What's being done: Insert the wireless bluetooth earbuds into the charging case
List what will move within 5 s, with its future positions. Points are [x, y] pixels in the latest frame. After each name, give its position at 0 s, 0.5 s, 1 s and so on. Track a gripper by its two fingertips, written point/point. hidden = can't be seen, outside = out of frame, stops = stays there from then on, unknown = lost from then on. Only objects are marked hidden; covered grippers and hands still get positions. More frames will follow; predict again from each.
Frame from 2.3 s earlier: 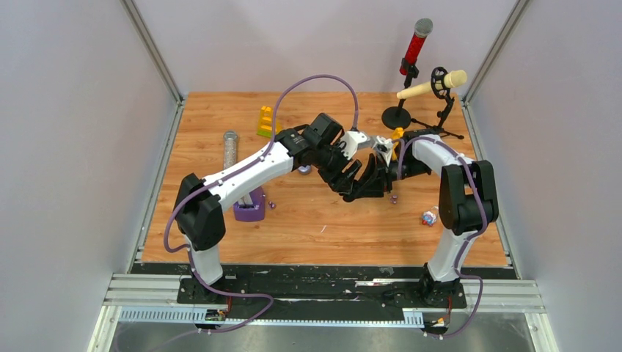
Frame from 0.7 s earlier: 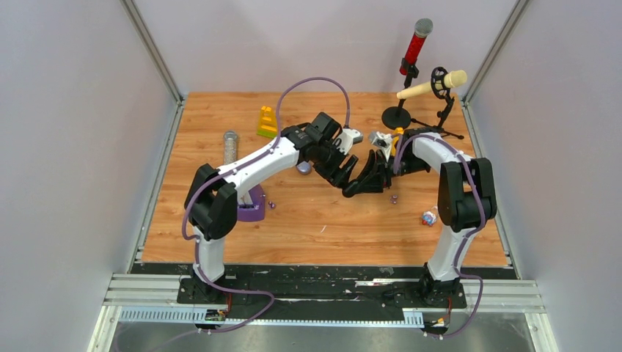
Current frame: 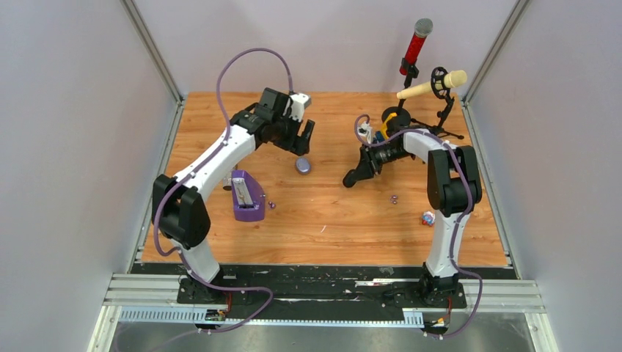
robot's left gripper: [290, 143]/[309, 152] [276, 145]/[296, 154] [275, 147]/[294, 157] [271, 146]/[292, 158] [270, 151]/[290, 165] [283, 151]/[299, 169] [289, 155]/[303, 172] [281, 139]/[298, 156] [226, 125]/[251, 136] [220, 131]/[246, 140] [222, 132]/[247, 141]
robot's right gripper: [351, 180]/[352, 177] [343, 183]/[346, 181] [345, 181]/[354, 177] [354, 176]/[369, 166] [352, 177]/[370, 154] [346, 195]/[357, 166] [346, 194]/[356, 166] [323, 215]/[326, 189] [280, 201]/[285, 179] [270, 207]/[278, 189] [271, 206]/[277, 194]

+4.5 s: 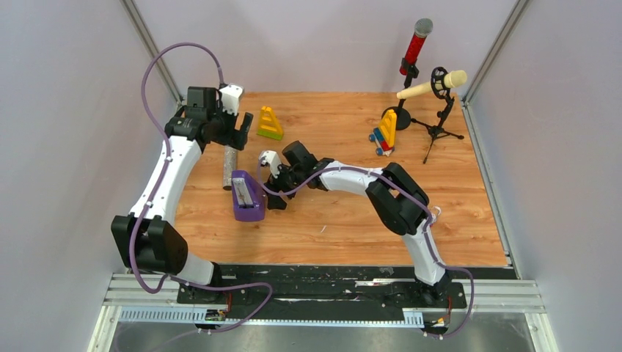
robot's left gripper: [221, 131]/[246, 141] [222, 132]/[247, 141] [222, 133]/[247, 142] [223, 133]/[248, 142] [224, 132]/[249, 142] [264, 124]/[286, 138] [287, 149]/[306, 162] [293, 156]/[312, 169] [293, 158]/[312, 170] [291, 169]/[309, 182] [290, 163]/[308, 177]
robot's right gripper: [269, 206]/[278, 189] [271, 206]/[277, 194] [269, 209]/[274, 199] [272, 206]/[274, 201] [285, 205]/[287, 201] [332, 198]/[333, 194] [364, 199]/[367, 196] [367, 203]/[370, 198] [365, 203]/[375, 188] [366, 198]/[377, 182] [366, 198]/[377, 182]

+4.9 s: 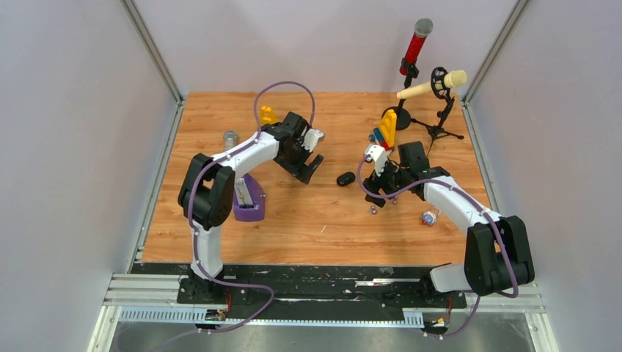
robot's left gripper: [290, 169]/[308, 183] [294, 158]/[312, 172] [294, 171]/[310, 184] [300, 175]/[316, 189] [288, 157]/[305, 173] [292, 162]/[308, 178] [295, 167]/[312, 182] [298, 168]/[313, 181] [300, 169]/[312, 180] [312, 152]/[321, 169] [318, 168]/[325, 185]
robot's right gripper: [366, 198]/[377, 182] [367, 198]/[378, 181] [367, 196]/[379, 179] [367, 195]/[379, 178] [369, 187]/[387, 165] [372, 179]/[393, 159] [372, 179]/[394, 159] [372, 179]/[393, 159] [364, 176]/[384, 157] [342, 157]/[354, 151] [333, 157]/[342, 156]

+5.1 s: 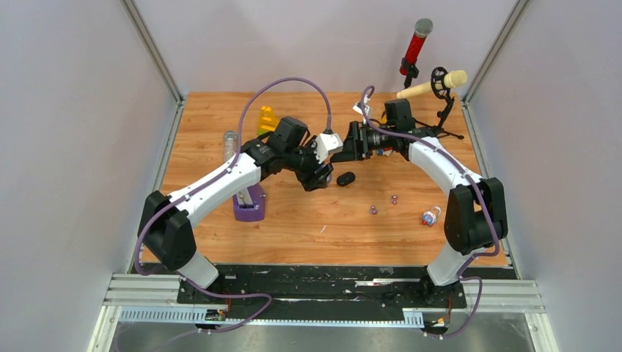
lavender charging case: [324, 179] [324, 180] [324, 179] [324, 179] [324, 180] [324, 180] [325, 184] [326, 190] [324, 251] [322, 267] [322, 267]
robot's left gripper: [319, 169]/[327, 186] [320, 168]/[327, 186] [318, 168]/[326, 186] [318, 169]/[325, 186] [319, 169]/[326, 187] [318, 169]/[326, 186] [318, 166]/[325, 184] [319, 179]/[320, 201] [312, 197]/[309, 221] [307, 193]/[307, 218] [282, 168]/[291, 193]
robot's right gripper: [330, 159]/[338, 159] [323, 172]/[329, 172] [328, 169]/[333, 170] [329, 169]/[334, 170] [326, 171]/[331, 172] [325, 172]/[330, 174] [334, 167]/[339, 169] [351, 174]/[360, 165] [368, 198]/[382, 183] [362, 229]/[367, 202] [339, 256]/[332, 228]

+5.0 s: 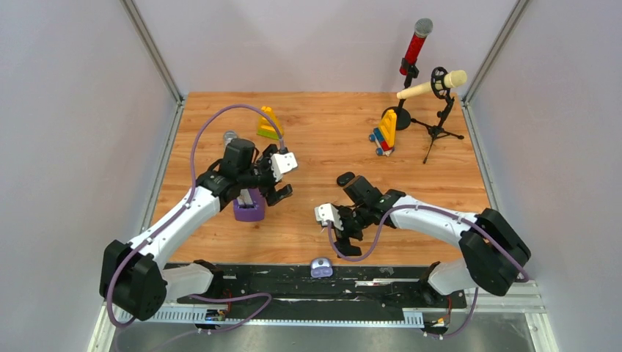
lavender charging case: [322, 267] [321, 267] [320, 268] [319, 268] [318, 269] [318, 269] [315, 254] [311, 235] [327, 167] [330, 153] [332, 142]
robot's left gripper: [281, 168]/[291, 193] [275, 162]/[287, 187] [274, 162]/[286, 187] [275, 164]/[287, 188] [276, 164]/[287, 188] [275, 164]/[287, 188] [275, 164]/[287, 188] [271, 147]/[286, 170] [286, 118]/[306, 132] [303, 137]/[318, 143] [306, 147]/[321, 146]
robot's right gripper: [338, 257]/[331, 229] [332, 273]/[323, 248] [326, 264]/[323, 250] [322, 260]/[317, 243] [321, 265]/[318, 244] [321, 273]/[319, 253] [318, 266]/[317, 257] [311, 242]/[311, 232] [329, 165]/[336, 158] [342, 146]/[350, 143] [335, 142]/[344, 140]

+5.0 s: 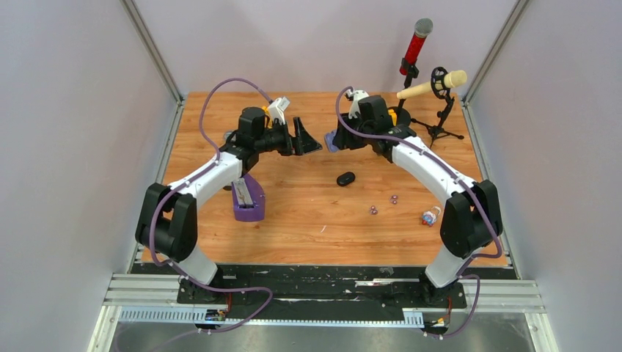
lavender charging case: [332, 142] [328, 146] [325, 151] [324, 152] [323, 152] [322, 152] [321, 156] [319, 159] [318, 159] [307, 154] [301, 157]
robot's left gripper: [306, 147]/[321, 146] [313, 154]/[324, 154] [313, 153]/[323, 153] [313, 154]/[321, 153] [314, 155]/[320, 154] [315, 154]/[320, 153] [315, 154]/[319, 153] [314, 153]/[318, 153] [315, 154]/[317, 154] [306, 148]/[309, 149] [294, 144]/[299, 147]
robot's right gripper: [336, 142]/[344, 140] [329, 146]/[338, 145] [325, 151]/[333, 151] [324, 152]/[332, 153] [322, 153]/[330, 153] [322, 153]/[329, 153] [319, 153]/[330, 154] [315, 155]/[328, 156] [313, 154]/[329, 154] [337, 160]/[359, 144] [365, 202]/[378, 175]

